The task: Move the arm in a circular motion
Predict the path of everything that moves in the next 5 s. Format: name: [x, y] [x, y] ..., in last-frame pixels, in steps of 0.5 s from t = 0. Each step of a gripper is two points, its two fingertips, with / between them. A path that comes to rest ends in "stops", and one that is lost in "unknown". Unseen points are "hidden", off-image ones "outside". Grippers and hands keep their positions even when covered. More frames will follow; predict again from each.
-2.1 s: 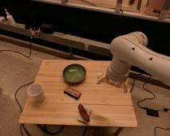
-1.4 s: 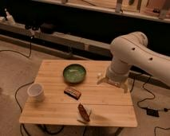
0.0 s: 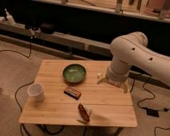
robot's right gripper: [123, 94]/[100, 87] [128, 92]/[105, 83] [141, 77]/[120, 67] [127, 68]/[109, 62] [111, 63]/[94, 60] [95, 71]/[77, 69] [93, 85]/[73, 84] [113, 87]/[93, 82] [131, 83]/[111, 74] [136, 70]/[117, 63] [118, 62]/[100, 58]

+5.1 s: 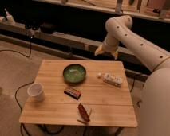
robot's right gripper: [112, 62]/[95, 59] [96, 74]/[78, 73] [102, 88]/[82, 88] [121, 92]/[100, 87] [143, 81]/[123, 71] [132, 69]/[113, 63] [107, 69]/[90, 66] [95, 78]/[77, 77] [100, 92]/[80, 91] [127, 93]/[105, 89] [135, 79]/[115, 73]

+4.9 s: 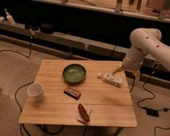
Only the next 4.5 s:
robot's right gripper: [135, 83]/[114, 77] [134, 69]/[115, 63] [111, 64]/[95, 60] [92, 81]/[75, 80] [99, 92]/[81, 90] [115, 96]/[95, 89] [133, 83]/[113, 75] [126, 70]/[108, 64] [106, 68]/[89, 65] [95, 78]/[77, 78]

